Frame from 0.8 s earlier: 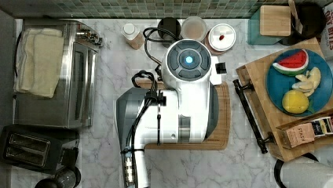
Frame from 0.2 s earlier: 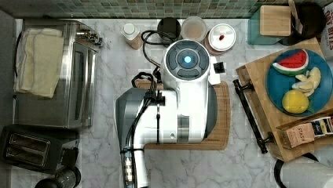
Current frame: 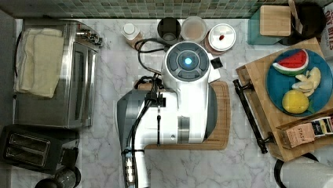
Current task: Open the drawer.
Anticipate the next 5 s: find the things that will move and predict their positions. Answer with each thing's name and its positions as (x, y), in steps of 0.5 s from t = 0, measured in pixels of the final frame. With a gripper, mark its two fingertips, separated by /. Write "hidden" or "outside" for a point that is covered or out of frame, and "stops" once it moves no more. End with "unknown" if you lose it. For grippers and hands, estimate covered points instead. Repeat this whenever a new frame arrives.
gripper: (191, 94)/(166, 83) (201, 97)/(175, 100) (229, 93)/(204, 100) (251, 99)/(227, 107) (257, 100)/(234, 109) (255, 102)/(233, 111) (257, 106)/(235, 115) (265, 114)/(243, 121) (261, 111)/(239, 117) (254, 108)/(233, 115) (252, 111)/(233, 119)

